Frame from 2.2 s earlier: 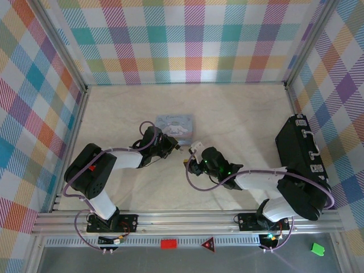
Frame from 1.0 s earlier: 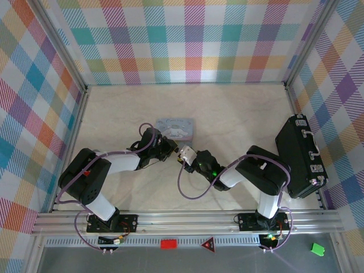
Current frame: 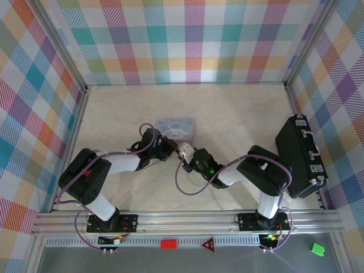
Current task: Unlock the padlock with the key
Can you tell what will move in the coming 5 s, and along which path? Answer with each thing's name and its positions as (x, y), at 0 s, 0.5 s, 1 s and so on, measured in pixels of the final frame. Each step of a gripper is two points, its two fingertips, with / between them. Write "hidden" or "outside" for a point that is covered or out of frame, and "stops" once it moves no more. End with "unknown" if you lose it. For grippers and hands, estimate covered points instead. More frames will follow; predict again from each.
robot's left gripper: (177, 147)/(178, 146) (177, 148)/(178, 146) (175, 152)/(178, 148) (160, 146)/(168, 138) (155, 133)/(168, 128) (156, 135)/(168, 131) (156, 140)/(167, 134) (157, 140)/(168, 134) stops
robot's right gripper: (180, 153)/(180, 153) (179, 155)/(179, 155) (178, 158)/(178, 158) (180, 158)/(180, 158) (181, 157)/(181, 157) (184, 156)/(184, 156) (185, 154)/(187, 155) (188, 152)/(193, 153) (180, 152)/(187, 151) (178, 154)/(185, 153) (178, 153)/(184, 152)

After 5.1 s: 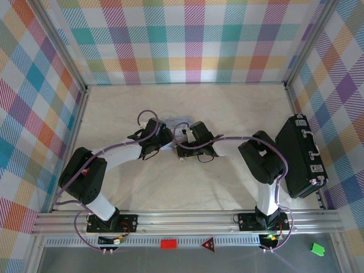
light blue tin box: (175, 133) (176, 133) (176, 133) (179, 132) (182, 131) (182, 131) (182, 128) (184, 122) (185, 116) (185, 111) (185, 110)
small black padlock: (180, 151) (181, 152) (181, 152) (183, 151) (185, 149) (187, 146) (192, 148) (201, 154) (211, 161) (216, 166) (216, 171)
small silver key: (182, 159) (181, 160) (179, 159) (179, 158) (181, 155) (183, 151) (189, 152) (199, 160) (210, 167) (216, 173) (215, 178)
robot's left gripper: (158, 142)/(169, 136) (158, 142)/(169, 136) (159, 143)/(170, 136) (164, 147)/(174, 139) (167, 149)/(177, 141) (168, 149)/(178, 140) (168, 149)/(178, 140) (164, 140)/(177, 135) (166, 128)/(179, 125) (164, 114)/(178, 111) (147, 116)/(165, 111)
robot's right gripper: (178, 152)/(183, 151) (178, 151)/(181, 151) (179, 150)/(180, 150) (185, 150)/(186, 151) (187, 146)/(187, 147) (189, 143)/(189, 144) (192, 142)/(193, 143) (202, 147)/(203, 147) (211, 159)/(213, 159) (214, 163)/(215, 163) (214, 169)/(215, 169)

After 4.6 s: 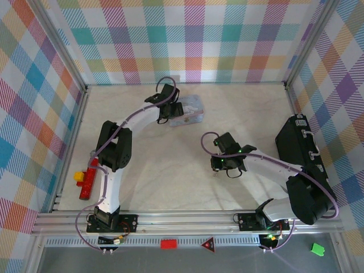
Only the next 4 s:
small black padlock: (216, 167) (216, 172) stops
small silver key: (216, 173) (215, 179) (216, 181) stops
robot's left gripper: (162, 114)/(177, 111) (142, 118)/(161, 112) (121, 137)/(141, 130) (110, 136)/(131, 128) (104, 124)/(125, 118) (106, 138)/(126, 134) (110, 136)/(129, 132) stops
robot's right gripper: (214, 164)/(215, 164) (214, 170)/(215, 170) (214, 172)/(219, 171) (215, 162)/(226, 161) (225, 131)/(243, 127) (238, 133)/(255, 131) (244, 132)/(261, 132) (242, 130)/(261, 131) (241, 130)/(260, 131)

